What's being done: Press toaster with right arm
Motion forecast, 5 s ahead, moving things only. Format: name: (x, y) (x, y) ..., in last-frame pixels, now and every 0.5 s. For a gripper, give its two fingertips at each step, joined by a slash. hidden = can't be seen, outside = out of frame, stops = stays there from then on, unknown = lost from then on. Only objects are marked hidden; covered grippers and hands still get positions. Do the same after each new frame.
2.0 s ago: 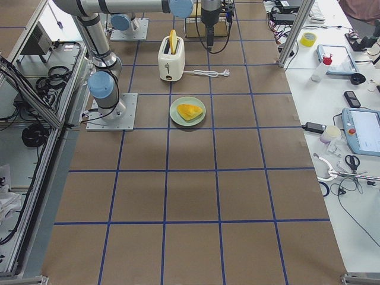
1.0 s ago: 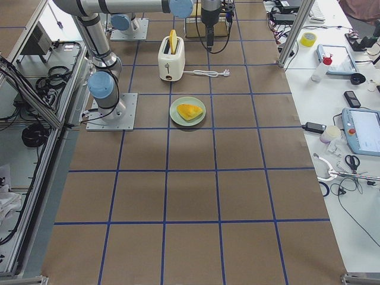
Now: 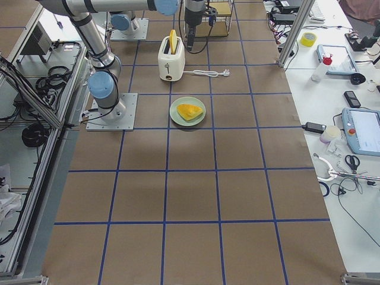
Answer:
black robot gripper: (189, 51)/(189, 50) (180, 53)/(181, 52) (174, 55)/(175, 53) (173, 58)/(174, 57) (172, 62)/(173, 61) (171, 63)/(172, 63) (169, 62)/(170, 62) (168, 62)/(169, 61) (169, 63)/(170, 63) stops

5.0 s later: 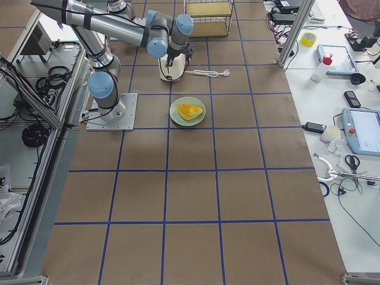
black robot gripper: (167, 66)/(169, 65) (167, 67)/(169, 66) (167, 69)/(169, 68) (168, 71)/(169, 70) (168, 73)/(169, 72) (171, 69)/(172, 69) (174, 66)/(175, 65) (178, 62)/(179, 61) (191, 55)/(192, 54) (204, 49)/(204, 47) (210, 47)/(210, 45)

